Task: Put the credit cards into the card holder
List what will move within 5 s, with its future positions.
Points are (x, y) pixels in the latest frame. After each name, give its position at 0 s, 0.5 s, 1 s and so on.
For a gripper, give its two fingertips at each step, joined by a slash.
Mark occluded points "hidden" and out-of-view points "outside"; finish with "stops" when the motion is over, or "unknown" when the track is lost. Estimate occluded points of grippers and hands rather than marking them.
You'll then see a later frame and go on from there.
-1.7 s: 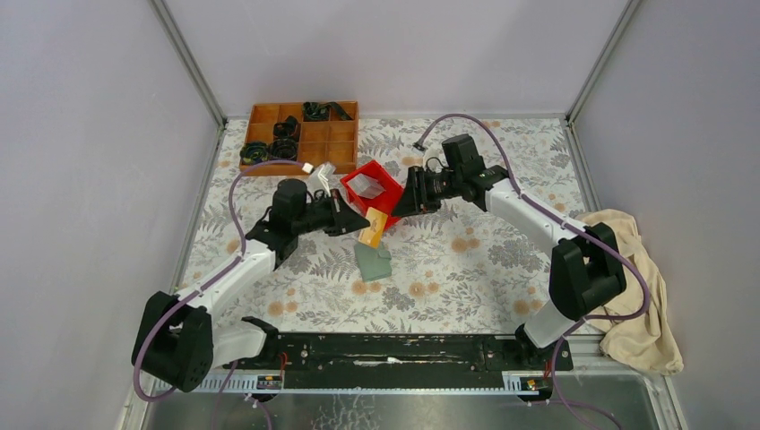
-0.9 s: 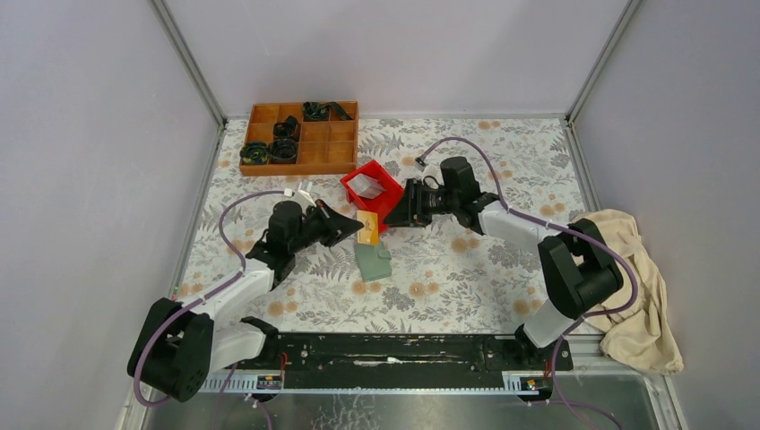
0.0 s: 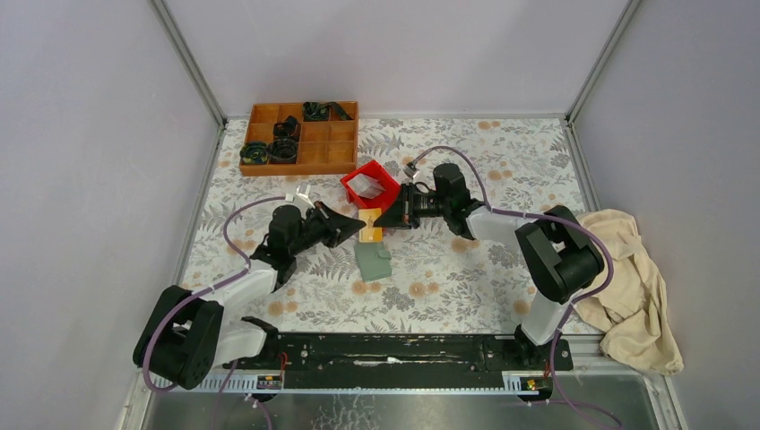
orange credit card: (370, 226) (374, 229) (377, 239) (380, 253) (387, 255) (395, 256) stops
robot's left gripper: (365, 223)/(365, 223) (349, 241)/(356, 232) (343, 249)/(348, 246) (350, 258)/(352, 257) (354, 262)/(356, 261) (354, 264)/(356, 263) (354, 265)/(355, 264) (354, 264)/(356, 263) (357, 261)/(358, 261) stops
robot's right gripper: (374, 224)/(374, 224) (380, 226)/(380, 226) (379, 245)/(379, 245) (383, 254)/(383, 254) (392, 252)/(392, 252) (398, 254)/(398, 254) stops

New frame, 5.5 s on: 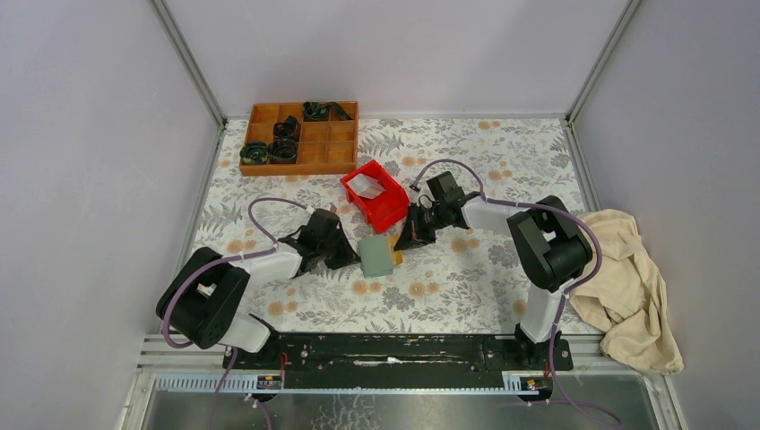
orange credit card: (393, 249) (391, 248) (391, 243) (391, 243) (392, 245) (389, 247) (386, 246) (385, 242) (381, 243) (379, 249) (377, 256)
green card holder with blue lining: (375, 257) (378, 254) (387, 251) (395, 249) (398, 249) (395, 249) (393, 249) (394, 249) (392, 249) (387, 252) (382, 255)
robot's left gripper: (359, 260)/(359, 260) (362, 258)/(362, 258) (372, 255)/(372, 255) (383, 254)/(383, 254) (387, 255)/(387, 255) (384, 254)/(384, 254) (366, 257)/(366, 257) (345, 269)/(345, 269) (343, 267)/(343, 267) (344, 260)/(344, 260) (344, 256)/(344, 256)
robot's right gripper: (396, 248)/(396, 248) (393, 246)/(393, 246) (392, 243)/(392, 243) (390, 243)/(390, 243) (394, 245)/(394, 245) (392, 244)/(392, 244) (389, 246)/(389, 246) (387, 242)/(387, 242) (383, 239)/(383, 239) (375, 248)/(375, 248) (374, 253)/(374, 253)

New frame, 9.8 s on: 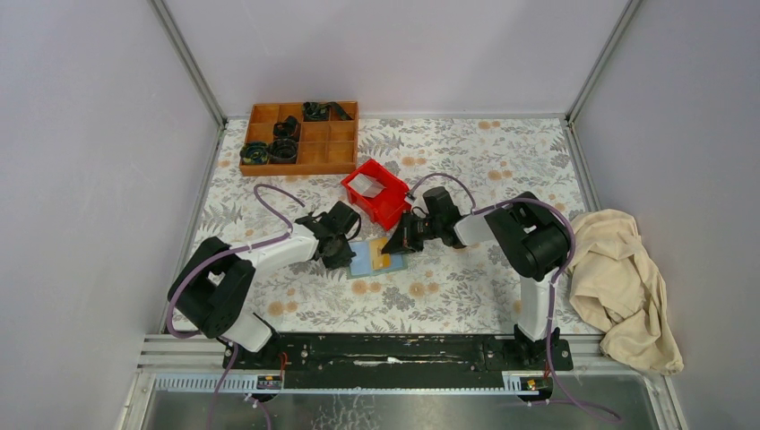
orange credit card: (380, 254) (378, 255) (375, 255) (372, 256) (370, 257) stops

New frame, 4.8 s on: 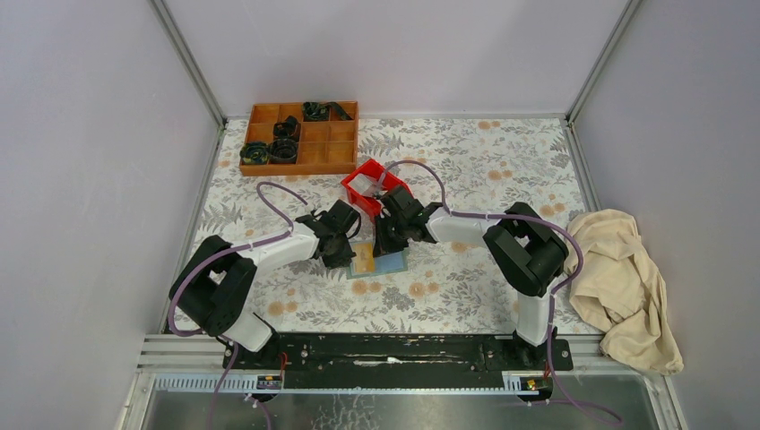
robot's left gripper: (346, 266)/(346, 266) (346, 266)/(346, 266) (346, 266)/(346, 266) (346, 265)/(346, 265) (341, 261)/(347, 259) (329, 241)/(346, 235) (325, 235)/(343, 227) (335, 225)/(347, 219) (345, 219)/(356, 212) (349, 215)/(359, 207) (351, 215)/(361, 207)
robot's right gripper: (375, 254)/(375, 254) (377, 254)/(377, 254) (372, 255)/(372, 255) (381, 253)/(381, 253) (391, 196)/(391, 196) (367, 178)/(392, 167) (357, 182)/(377, 173) (362, 182)/(379, 175) (360, 183)/(371, 179) stops

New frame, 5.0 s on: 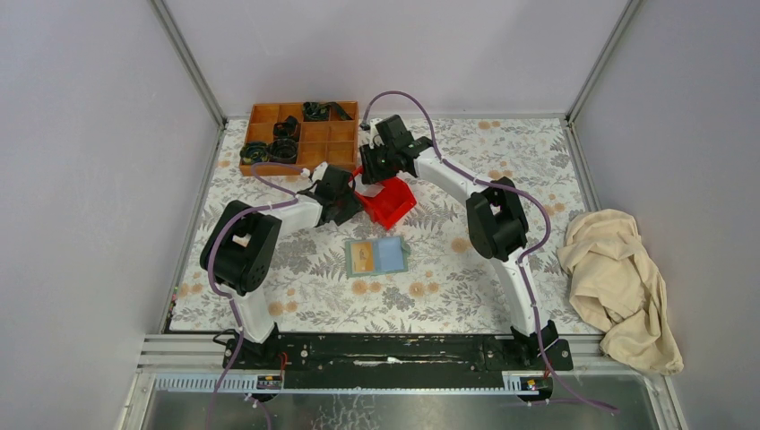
white card with black stripe: (368, 186) (369, 185) (369, 185) (373, 187) (387, 199) (391, 219) (387, 227) (386, 231) (381, 238) (373, 247) (366, 255)
robot's left gripper: (351, 215)/(361, 207) (351, 213)/(361, 206) (351, 213)/(361, 205) (348, 207)/(360, 200) (347, 193)/(369, 185) (373, 204)/(386, 205) (379, 218)/(388, 220) (386, 225)/(386, 225) (377, 244)/(377, 244) (358, 248)/(358, 248) (364, 255)/(364, 255)
robot's right gripper: (363, 182)/(371, 180) (365, 181)/(371, 179) (370, 176)/(371, 175) (384, 175)/(384, 175) (395, 183)/(395, 183) (396, 215)/(396, 215) (394, 212)/(394, 212) (393, 215)/(393, 215) (394, 213)/(399, 214) (409, 223)/(411, 223) (420, 239)/(420, 239)

